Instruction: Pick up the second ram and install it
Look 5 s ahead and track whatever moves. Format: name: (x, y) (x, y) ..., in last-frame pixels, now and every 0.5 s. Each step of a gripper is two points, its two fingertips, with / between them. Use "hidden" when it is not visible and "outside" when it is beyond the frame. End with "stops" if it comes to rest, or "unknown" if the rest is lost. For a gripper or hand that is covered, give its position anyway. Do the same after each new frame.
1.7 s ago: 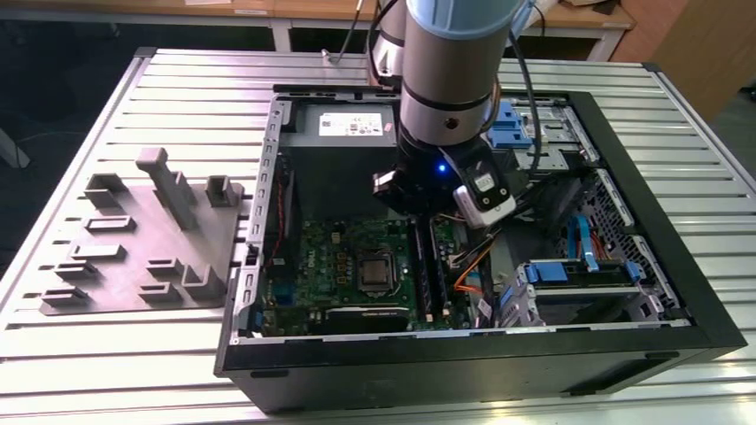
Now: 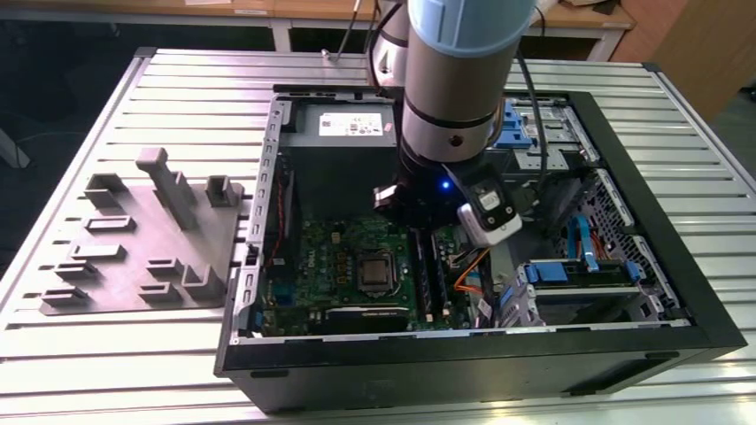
gripper: (425, 242)/(425, 242) (426, 246)/(426, 246) (426, 250)/(426, 250) (427, 255)/(427, 255) (428, 259)/(428, 259) (429, 264)/(428, 264) (429, 269)/(429, 269) (430, 273)/(430, 273) (430, 276)/(430, 276) stops

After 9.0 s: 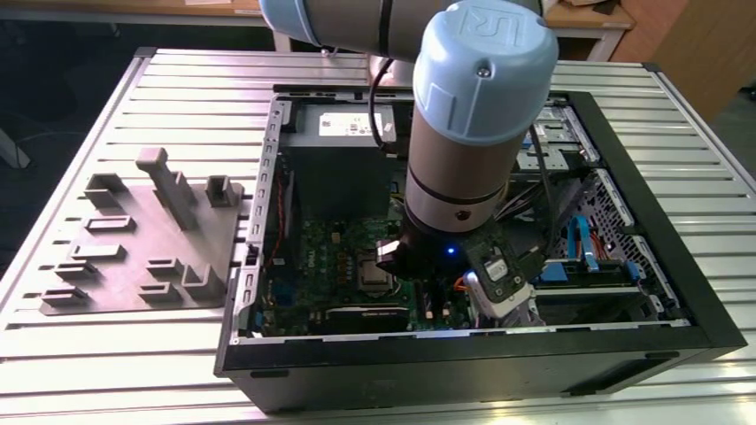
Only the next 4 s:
gripper: (428, 289)/(428, 289) (428, 290)/(428, 290) (428, 290)/(428, 290) (429, 287)/(429, 287) (430, 284)/(430, 284) (430, 283)/(430, 283) (429, 275)/(429, 275) (428, 268)/(428, 268) (429, 266)/(428, 266)

